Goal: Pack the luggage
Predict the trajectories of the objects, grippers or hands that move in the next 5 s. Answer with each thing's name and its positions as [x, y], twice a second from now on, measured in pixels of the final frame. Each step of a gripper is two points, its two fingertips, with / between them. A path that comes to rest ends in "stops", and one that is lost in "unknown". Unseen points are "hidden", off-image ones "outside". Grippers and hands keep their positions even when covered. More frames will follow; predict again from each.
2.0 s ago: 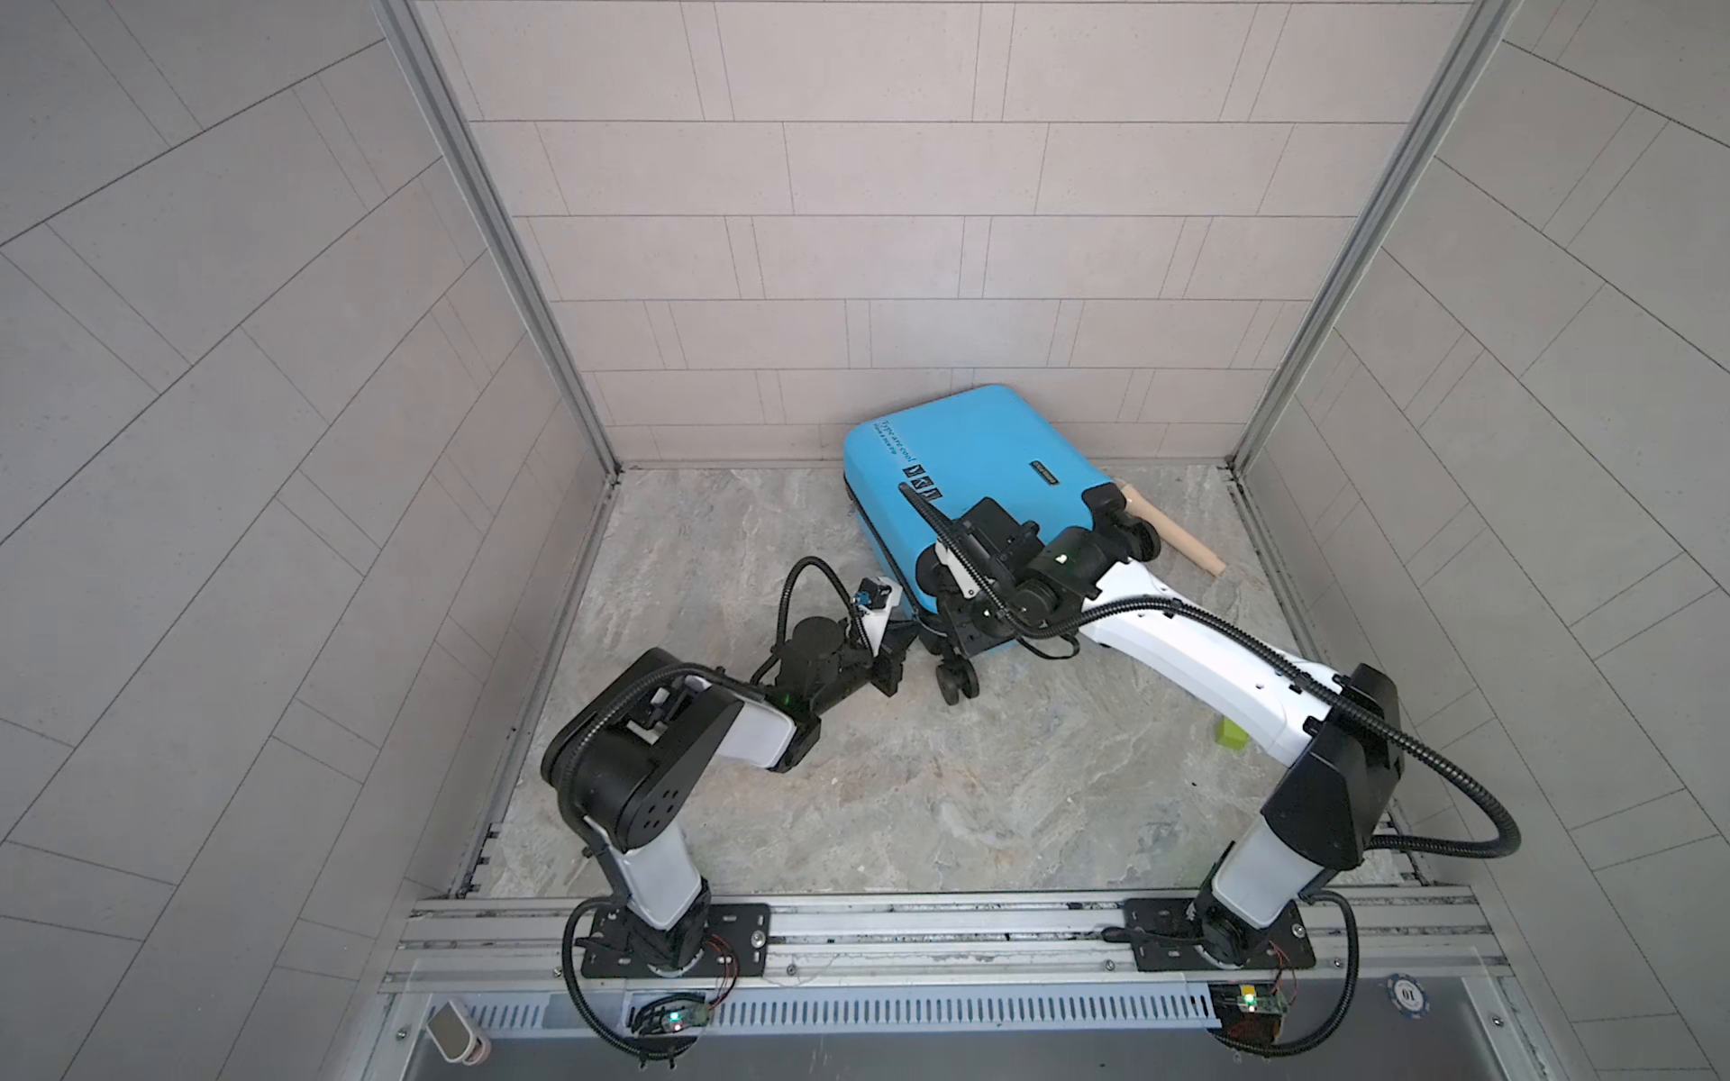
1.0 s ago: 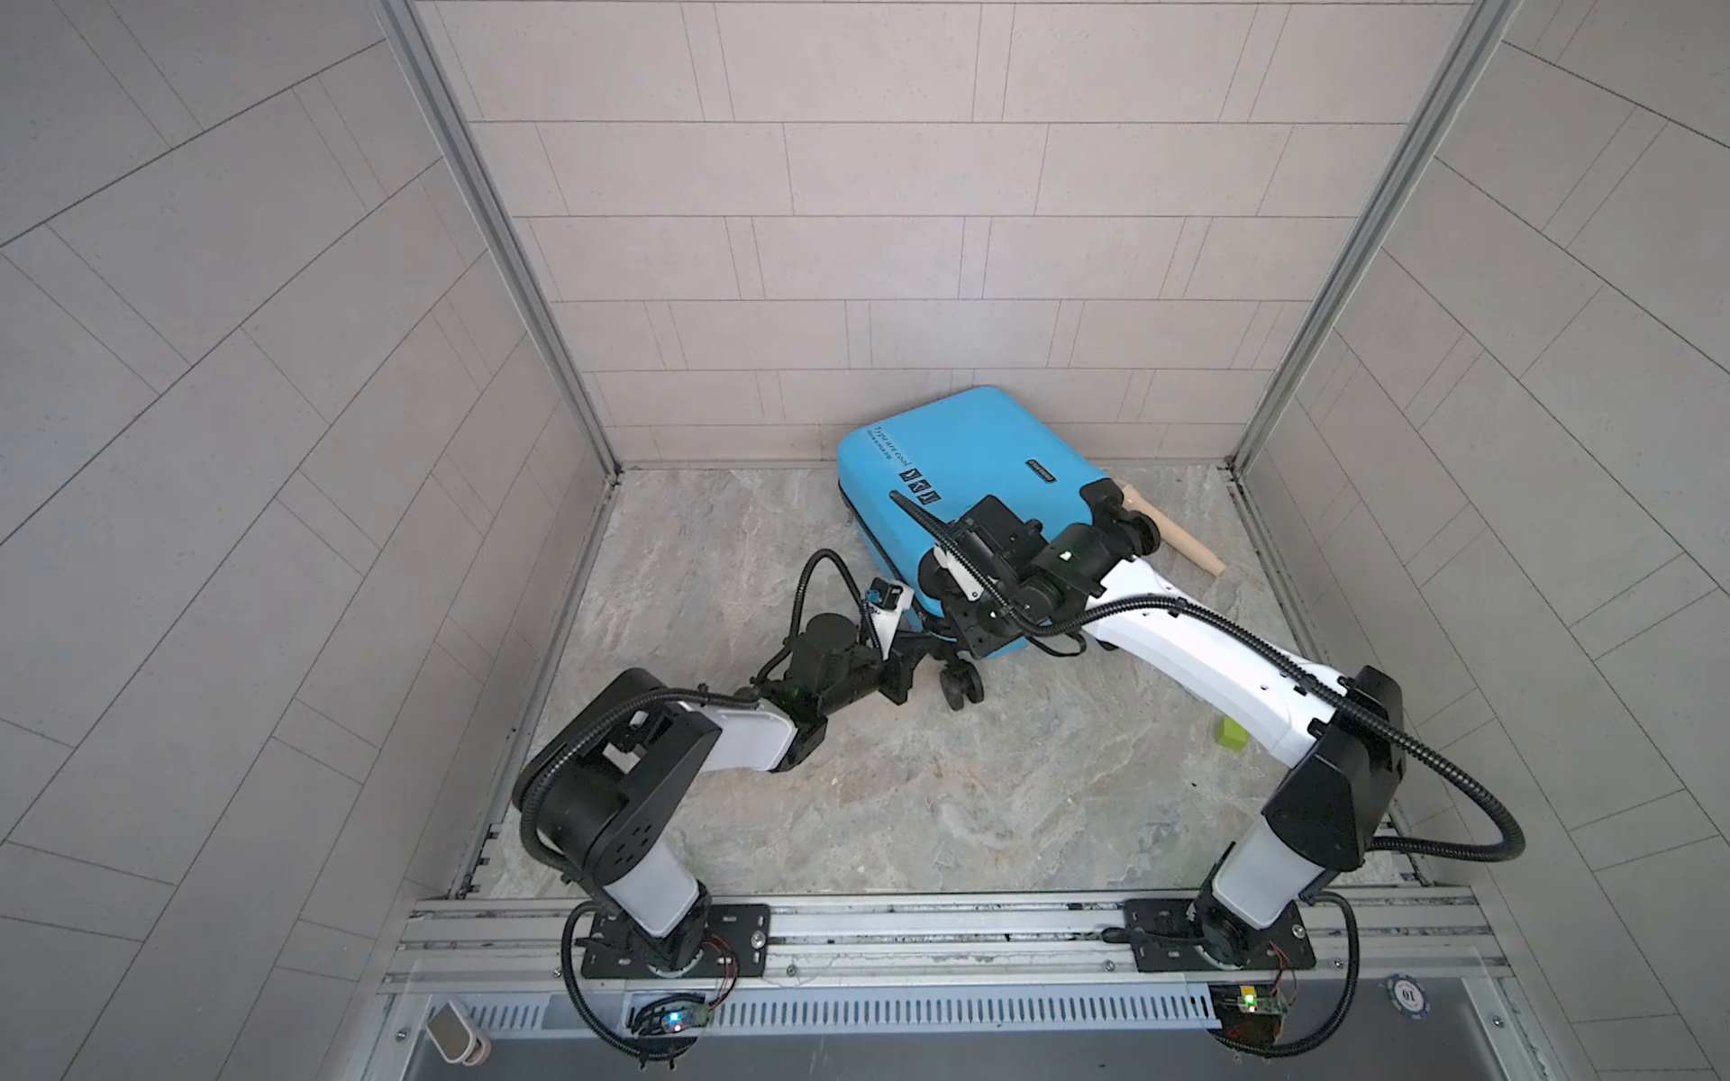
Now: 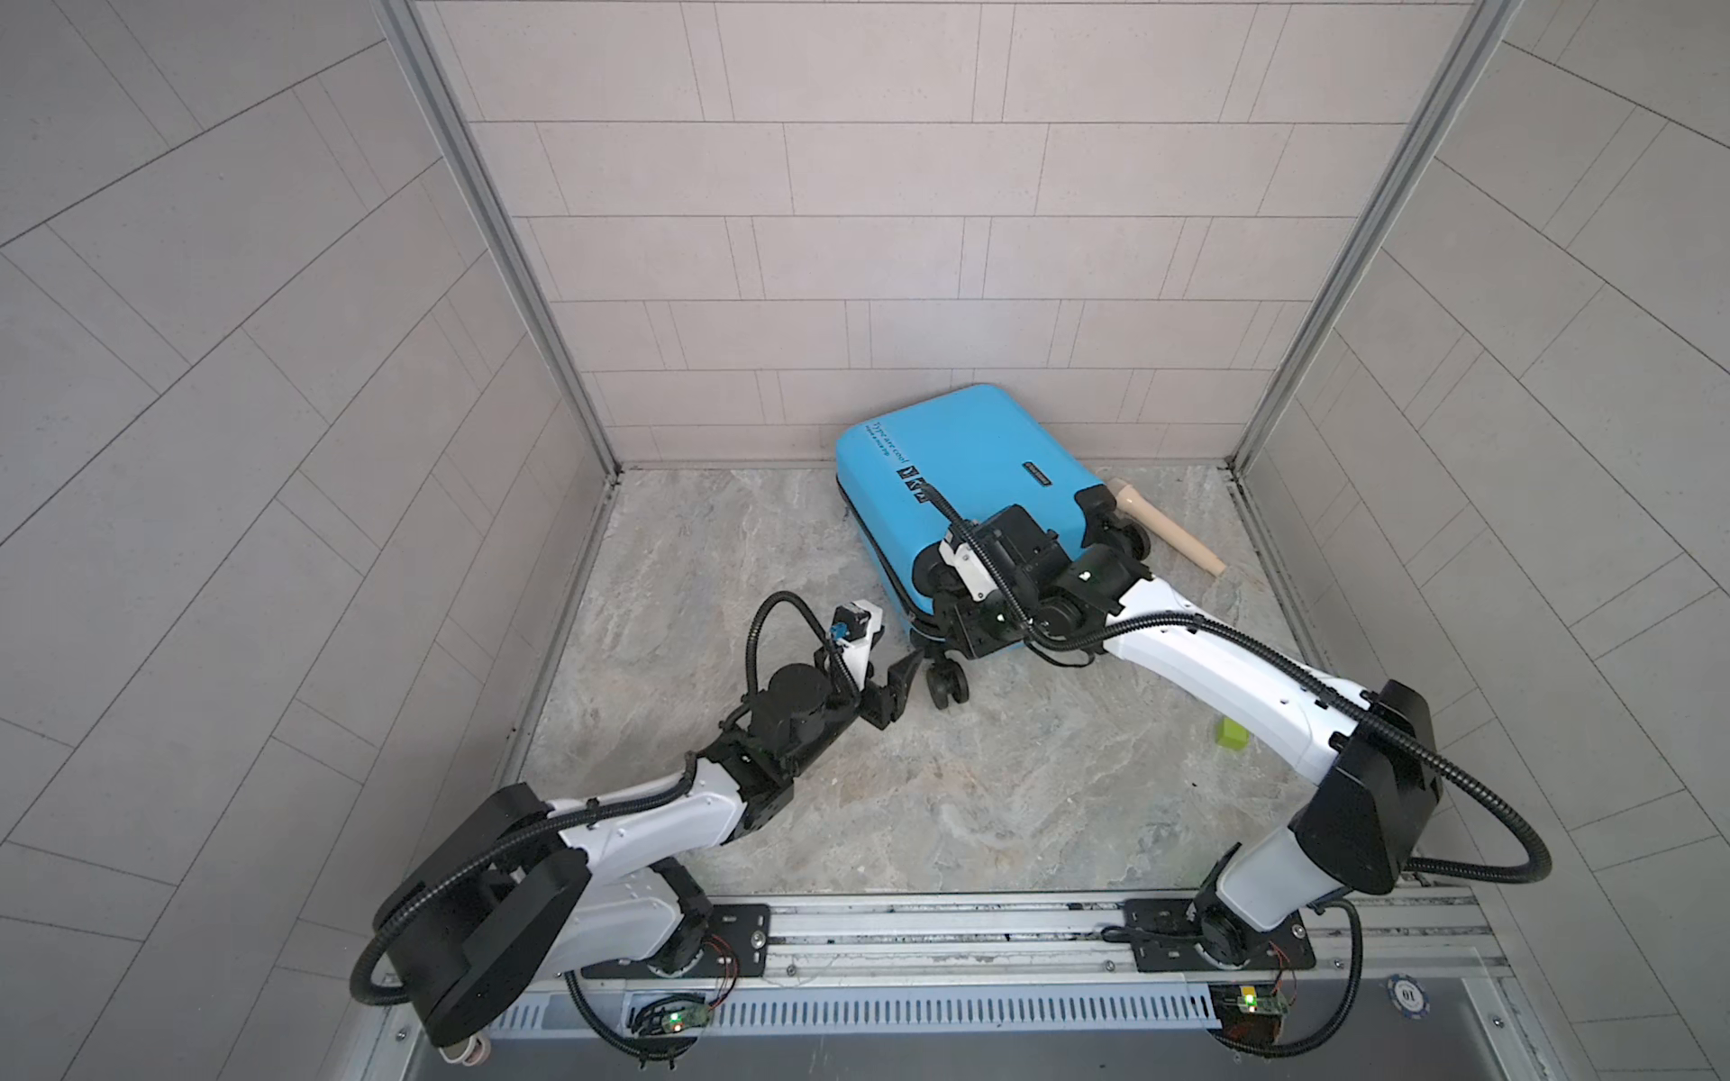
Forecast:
left gripper: [903, 654]/[919, 662] [910, 656]/[923, 662] [929, 642]/[937, 653] [916, 624]/[924, 632] [905, 613]/[916, 622] [908, 611]/[919, 619] [910, 611]/[921, 619] [914, 616]/[925, 624] stops

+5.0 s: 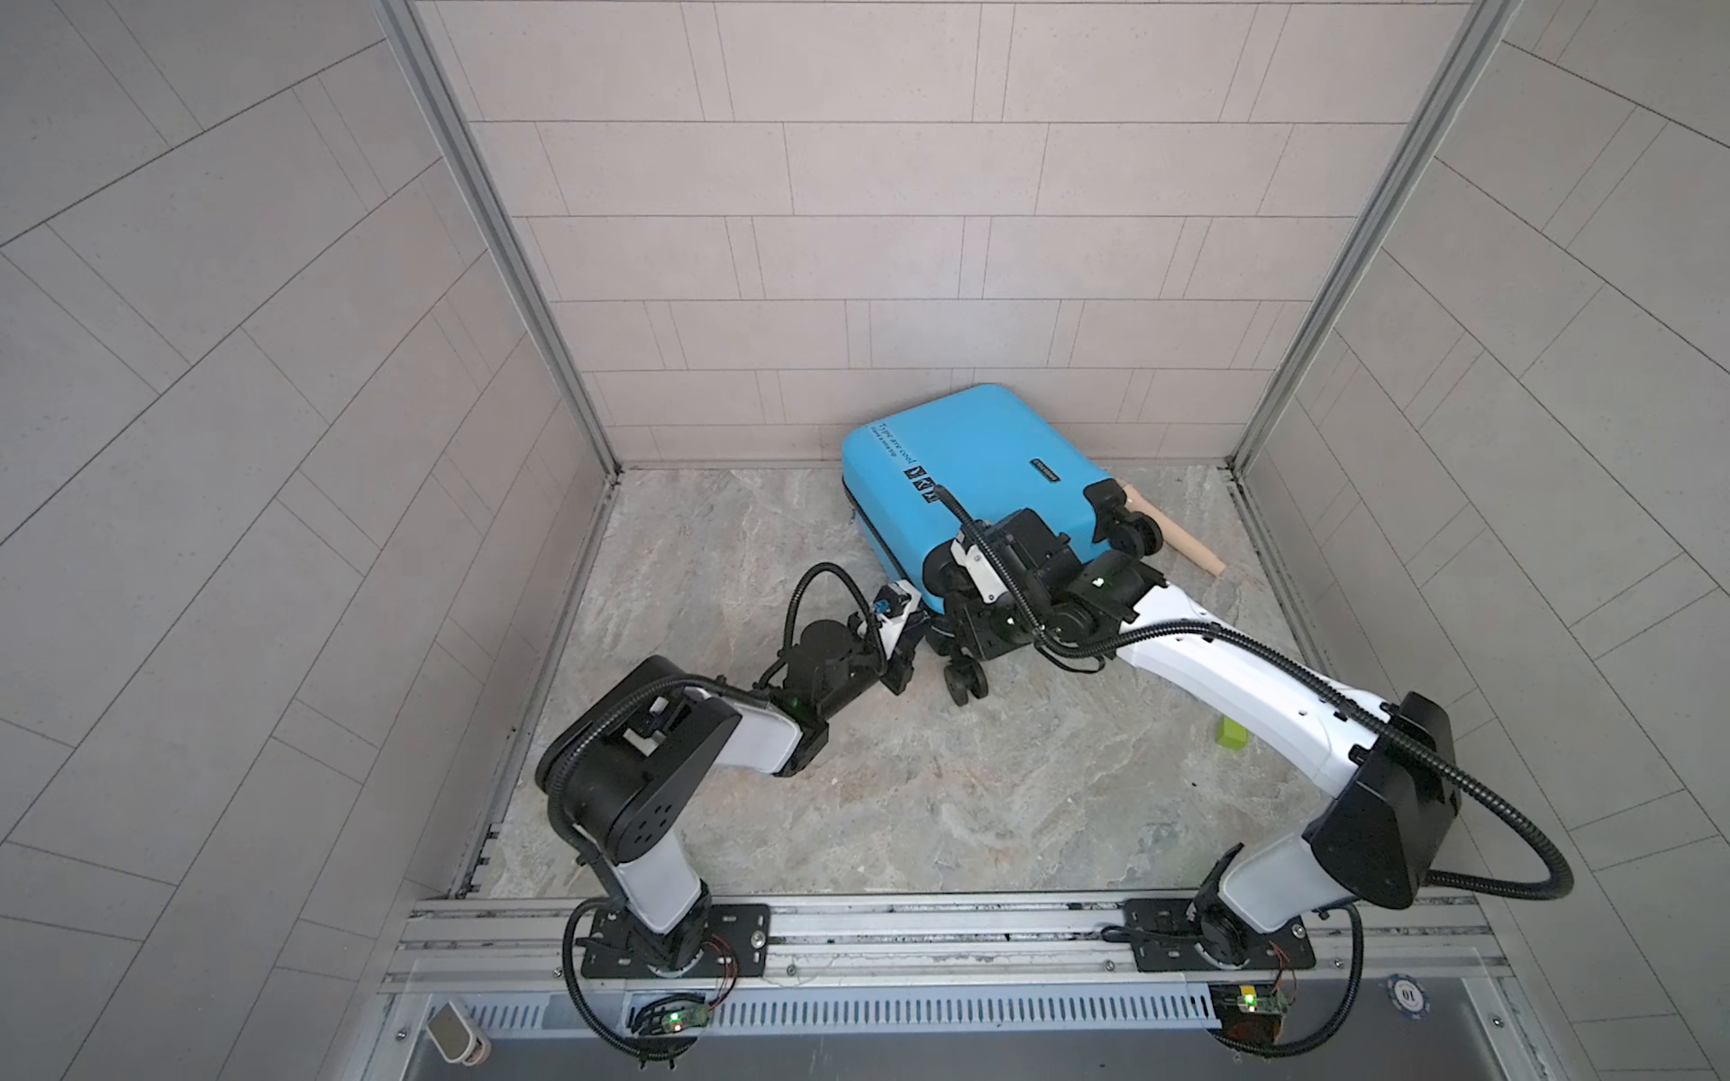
left gripper: [922, 619]/[933, 627] [919, 619]/[930, 627] [917, 610]/[925, 620] [914, 612]/[925, 623] [923, 621]/[932, 632] [937, 639]/[947, 650] [950, 653]/[961, 666] [952, 654]/[963, 666] [949, 649]/[960, 659] [949, 649]/[960, 659] [941, 635]/[951, 643]
right gripper: [938, 611]/[957, 646] [938, 611]/[957, 646] [934, 600]/[952, 637] [930, 602]/[949, 639] [932, 599]/[951, 637] [928, 602]/[948, 640] [933, 607]/[953, 645] [998, 585]/[1012, 622] [1098, 546]/[1103, 581] stops

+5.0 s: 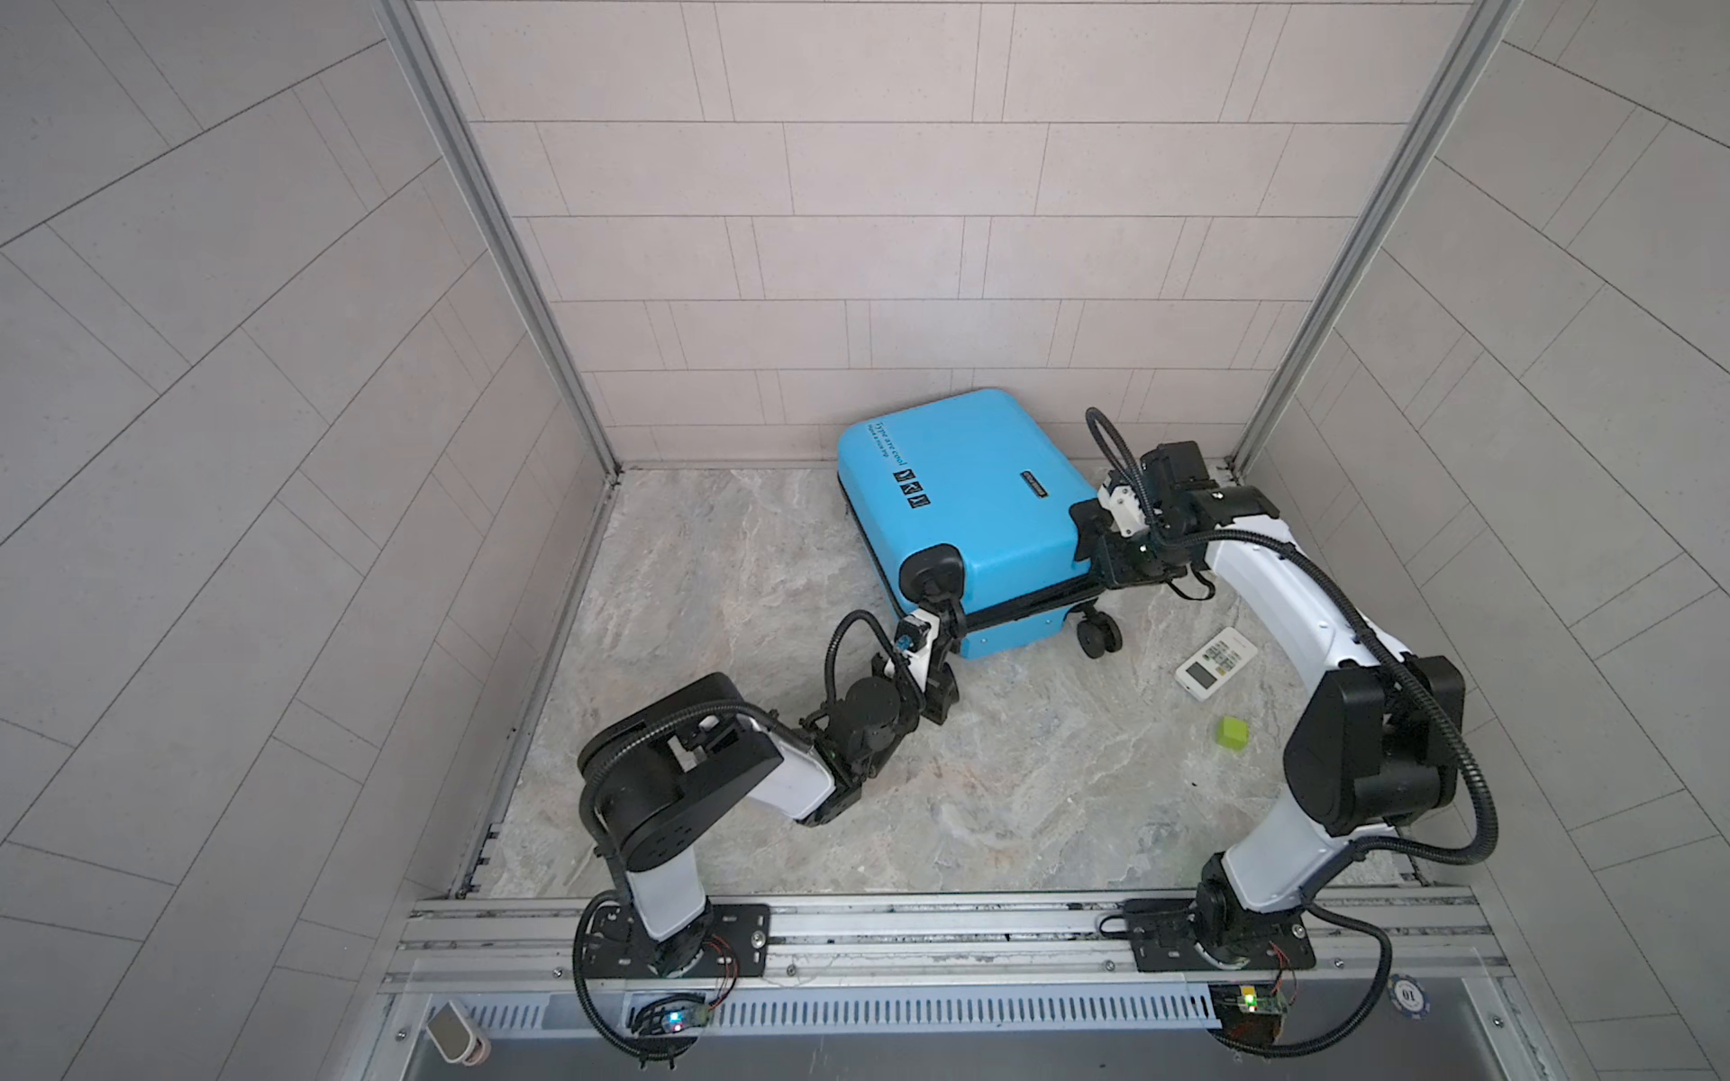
blue hard-shell suitcase: [970, 522] [946, 528] [897, 544] stops
left gripper: [941, 635]/[951, 643] [937, 640]/[950, 648] [951, 648]/[966, 655] [889, 648]/[910, 651] [860, 657]/[879, 663] [852, 655]/[869, 660] [841, 642]/[859, 650] [826, 623]/[847, 637] [803, 603]/[827, 622] [812, 607]/[832, 631] [821, 612]/[837, 639]
right gripper: [1084, 543]/[1092, 578] [1049, 562]/[1060, 600] [993, 584]/[1007, 625] [987, 586]/[1003, 627] [987, 586]/[1003, 627] [984, 584]/[1001, 625] [987, 587]/[1002, 627] stops

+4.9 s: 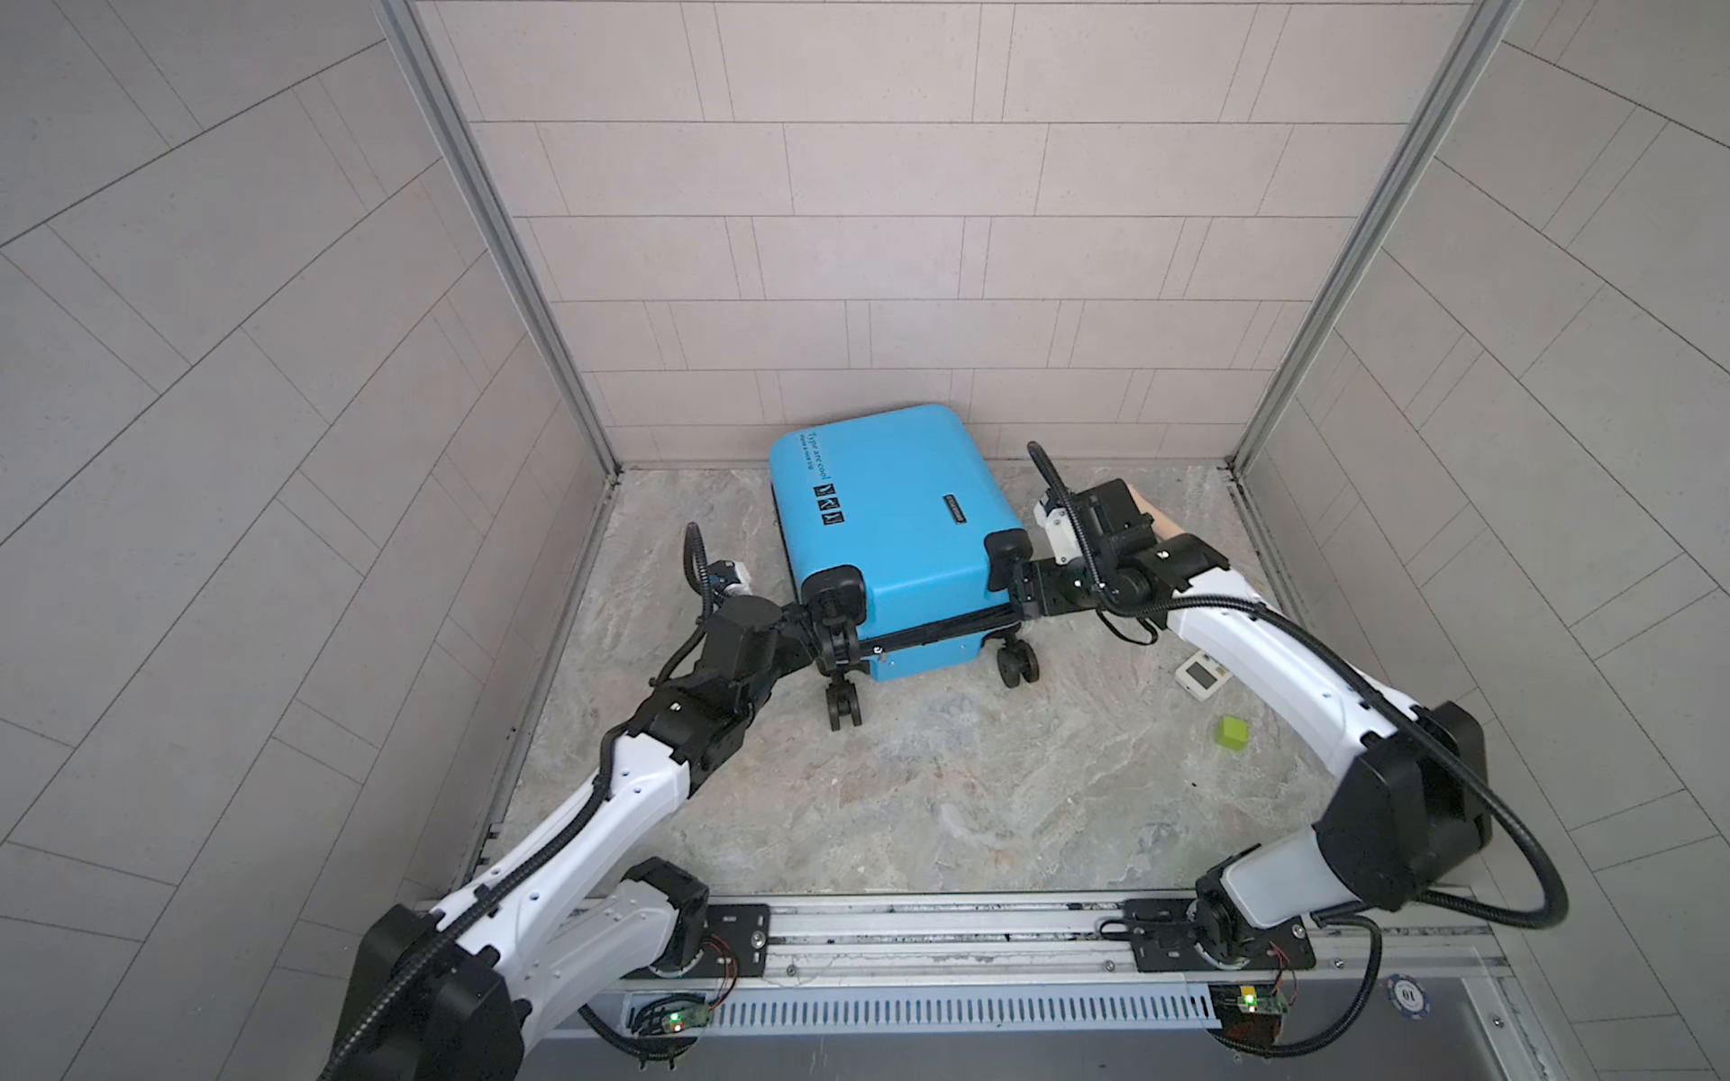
left gripper: [819, 611]/[835, 638] [830, 619]/[843, 646] [852, 627]/[860, 651] [855, 622]/[863, 649] [856, 618]/[864, 645] [853, 614]/[862, 641] [847, 611]/[858, 638] [841, 604]/[853, 631] stops
right gripper: [1014, 573]/[1022, 608] [935, 668]/[949, 700] [892, 678]/[905, 695] [876, 663]/[887, 673] [870, 652]/[881, 661] [868, 645]/[878, 652] [868, 639]/[878, 645] [869, 634]/[880, 640] [870, 632]/[881, 638] [881, 632]/[892, 636] [899, 631]/[909, 633]

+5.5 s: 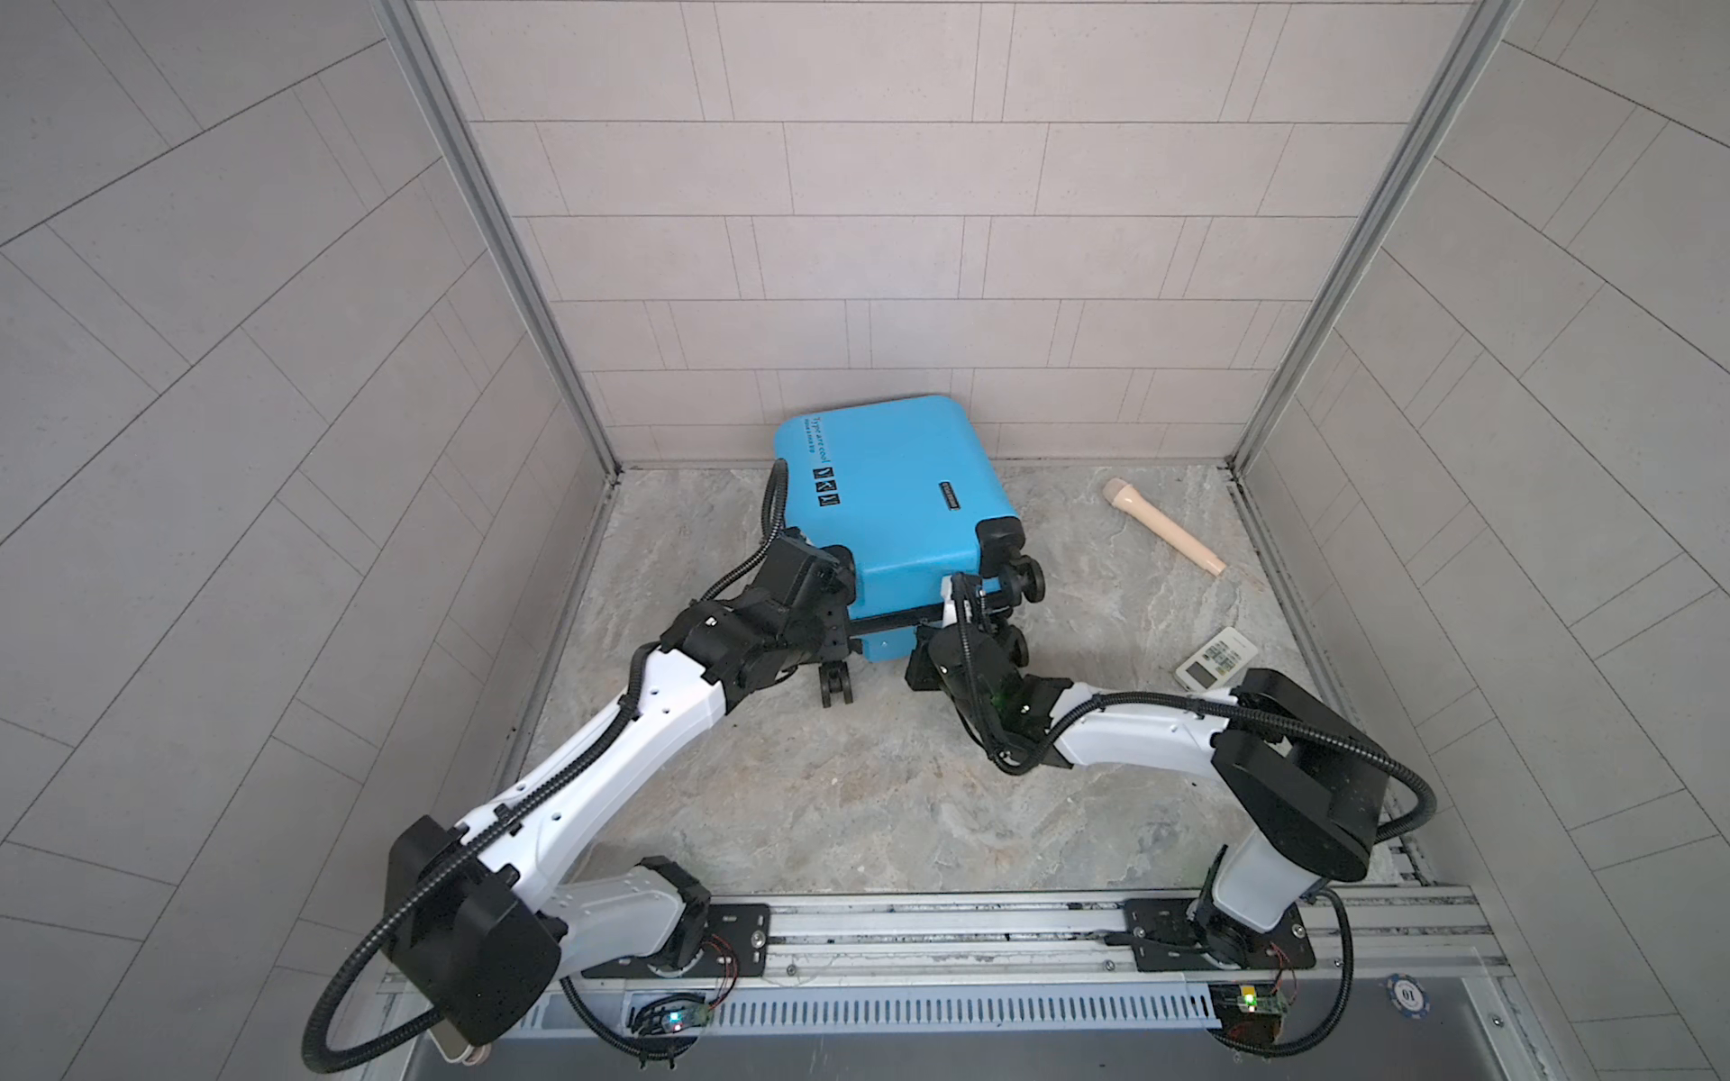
blue hard-shell suitcase: [892, 530] [899, 533] [916, 535] [912, 538] [907, 550] [926, 554] stops
left gripper: [838, 592]/[852, 622] [846, 595]/[860, 625] [869, 598]/[882, 630] [870, 618]/[881, 652] [885, 673]/[888, 712] [942, 681]/[945, 716] [1012, 653]/[1017, 688] [1027, 641]/[1034, 676] [991, 635]/[1003, 670] [970, 632]/[984, 668] [1011, 627]/[1025, 662]
right gripper: [916, 630]/[927, 630] [971, 626]/[982, 623] [998, 621]/[1008, 618] [1006, 615]/[1014, 610] [1031, 606]/[1039, 600] [1055, 608]/[1063, 600] stops

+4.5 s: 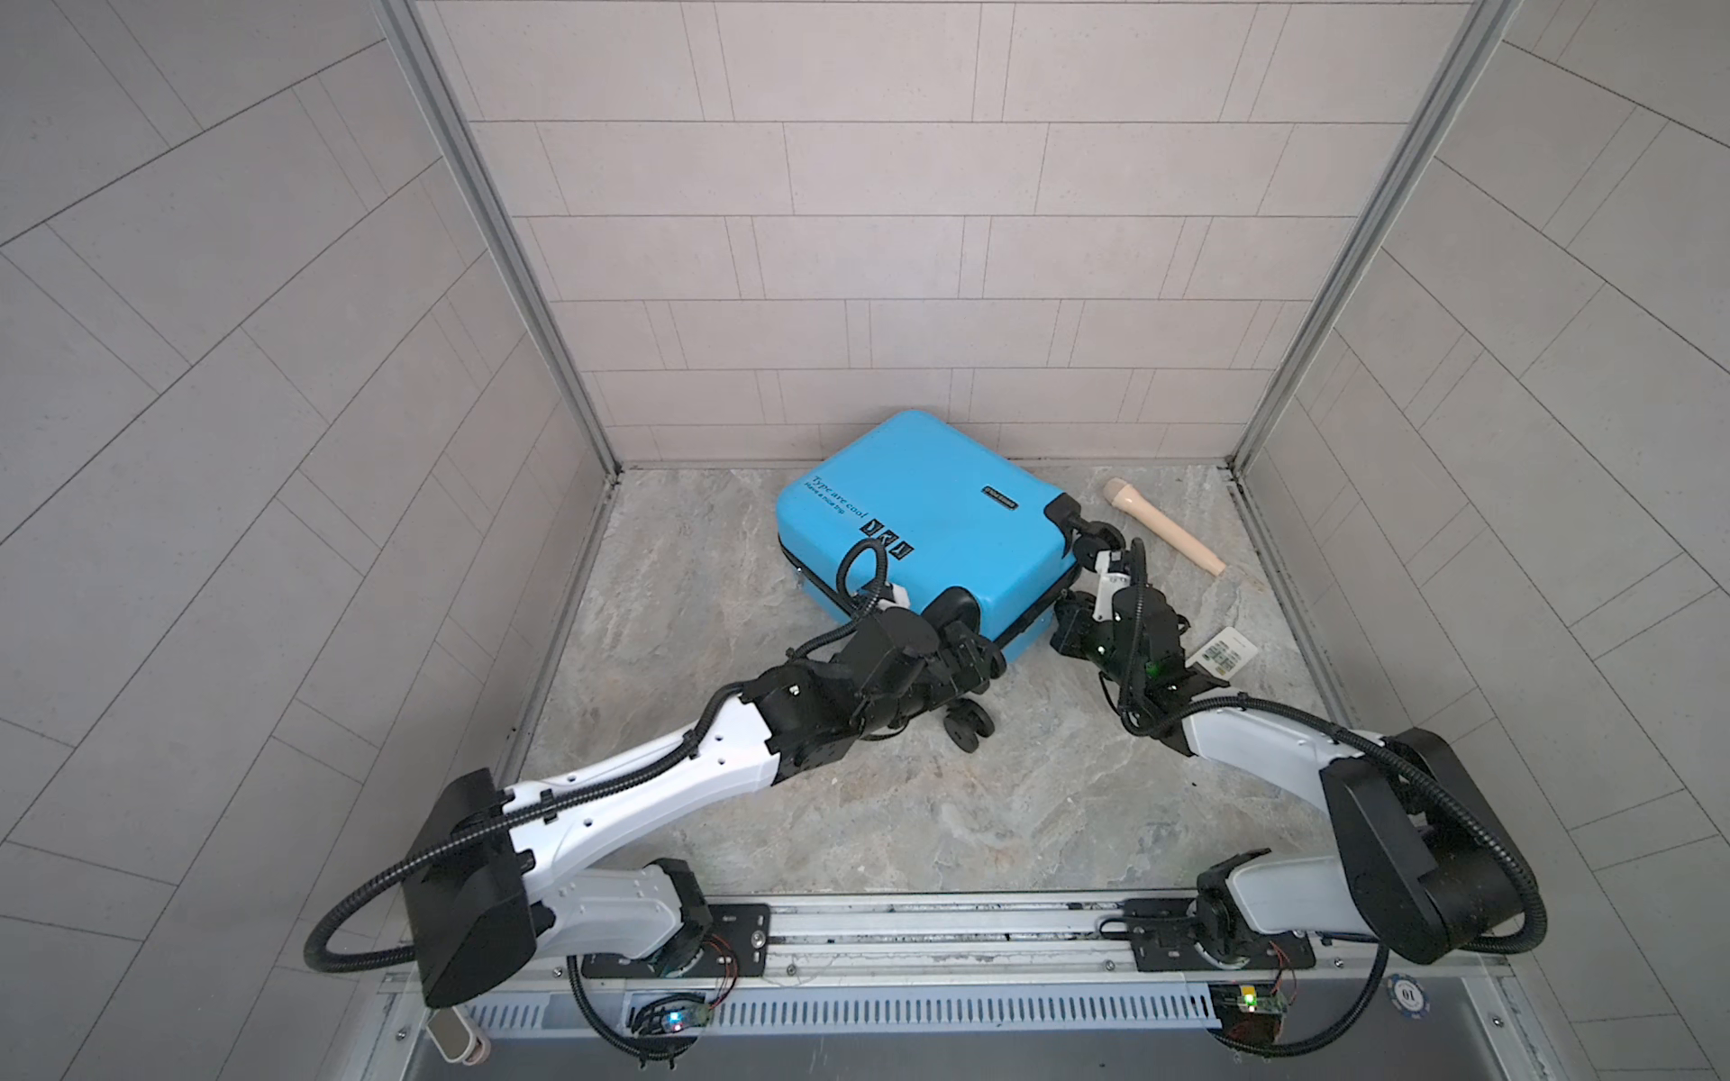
left gripper: [970, 632]/[984, 668] [1011, 627]/[1025, 662] [1011, 611]/[1027, 646] [995, 614]/[1011, 646] [976, 616]/[989, 649] [920, 614]/[936, 651] [992, 651]/[998, 687] [1028, 616]/[1043, 651] [1020, 615]/[1036, 650] [1001, 610]/[1014, 643] [1011, 605]/[1025, 640]

